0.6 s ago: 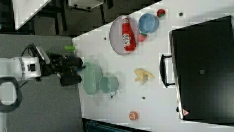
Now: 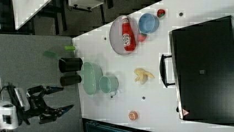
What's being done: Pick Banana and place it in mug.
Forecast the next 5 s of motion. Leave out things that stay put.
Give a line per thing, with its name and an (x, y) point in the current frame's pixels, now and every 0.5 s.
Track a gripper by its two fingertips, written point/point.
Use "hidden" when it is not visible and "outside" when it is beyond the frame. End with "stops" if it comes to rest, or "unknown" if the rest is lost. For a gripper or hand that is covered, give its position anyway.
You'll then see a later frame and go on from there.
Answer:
yellow peeled toy banana: (143, 75) (143, 75) (143, 75) (143, 75) (143, 75) (142, 76) (139, 76) (120, 81) (101, 87) (93, 88) (96, 87)
black two-finger robot gripper: (64, 89)/(74, 105) (95, 82)/(105, 95) (120, 76)/(130, 86) (127, 74)/(137, 81) (135, 73)/(145, 79) (138, 73)/(145, 78) (136, 74)/(141, 78) (117, 79)/(122, 83) (98, 84)/(102, 89) (91, 85)/(94, 91) (94, 84)/(97, 90)

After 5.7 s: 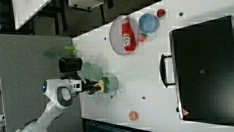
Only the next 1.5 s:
yellow peeled toy banana: (99, 86) (101, 86) (104, 86) (106, 86)
black two-finger robot gripper: (98, 83)/(101, 89) (91, 81)/(96, 89) (84, 79)/(91, 89) (78, 78)/(86, 89)

